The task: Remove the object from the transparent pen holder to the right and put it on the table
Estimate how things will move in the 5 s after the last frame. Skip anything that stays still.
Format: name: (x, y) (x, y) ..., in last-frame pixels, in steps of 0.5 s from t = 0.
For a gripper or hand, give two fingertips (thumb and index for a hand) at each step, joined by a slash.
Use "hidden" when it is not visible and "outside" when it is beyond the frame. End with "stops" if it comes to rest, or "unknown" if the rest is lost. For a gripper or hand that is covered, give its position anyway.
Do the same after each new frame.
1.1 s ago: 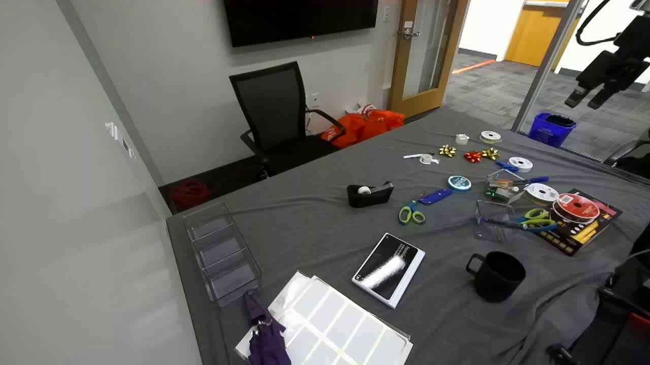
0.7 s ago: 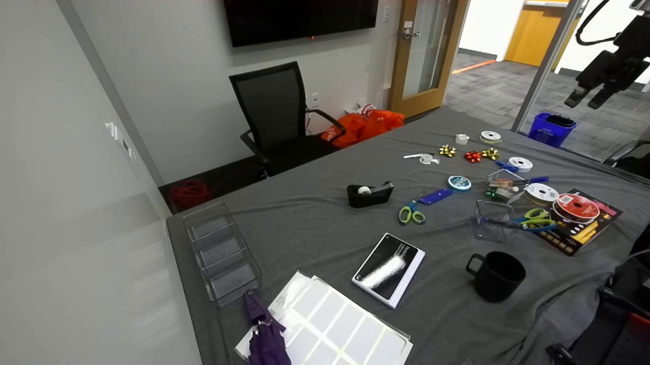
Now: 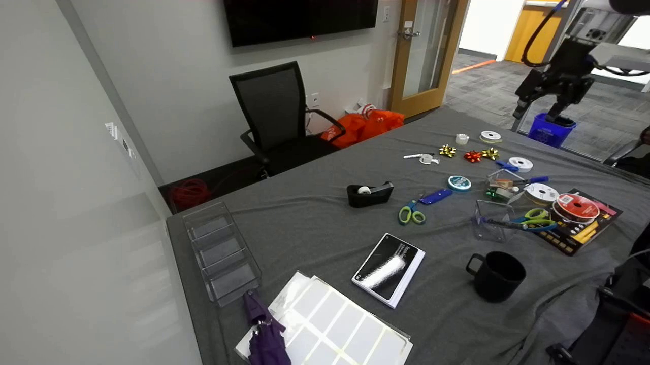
human hand: (646, 132)/(643, 139) (631, 130)/(625, 140) (624, 113)/(615, 121) (623, 88)/(615, 95) (634, 99)/(624, 106) (638, 112)/(628, 119) (639, 118)/(629, 125) (640, 123)/(631, 130) (641, 128)/(633, 134) stops
gripper: (548, 118)/(519, 116) (515, 119)/(491, 123) (502, 120)/(483, 127) (501, 122)/(484, 130) (512, 141)/(499, 147) (509, 153)/(504, 162) (503, 160)/(503, 173) (506, 164)/(508, 178) (506, 169)/(507, 181) (505, 171)/(506, 186) (503, 176)/(503, 189)

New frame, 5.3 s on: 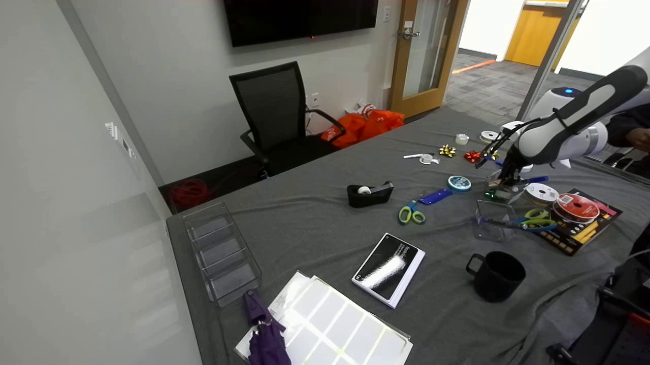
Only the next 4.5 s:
small wooden block: (502, 186) (499, 182) (505, 171) (510, 165) (490, 162) (458, 158) (451, 161) (445, 160) (445, 169) (453, 169)
human hand: (642, 131)/(634, 137) (645, 117)/(638, 123) outside outside (611, 105)/(601, 113) (588, 122)/(579, 125) (581, 129)/(573, 133) (581, 131)/(573, 135) (583, 131)/(575, 135) (591, 124)/(582, 127)
gripper: (500, 180)/(501, 188) (500, 178)/(500, 183) (508, 166)/(508, 171) (519, 164)/(519, 168) (495, 161)/(492, 162) (464, 159)/(459, 159) (456, 165)/(450, 165) (450, 161)/(443, 161) (457, 161)/(440, 161) (458, 160)/(438, 160)

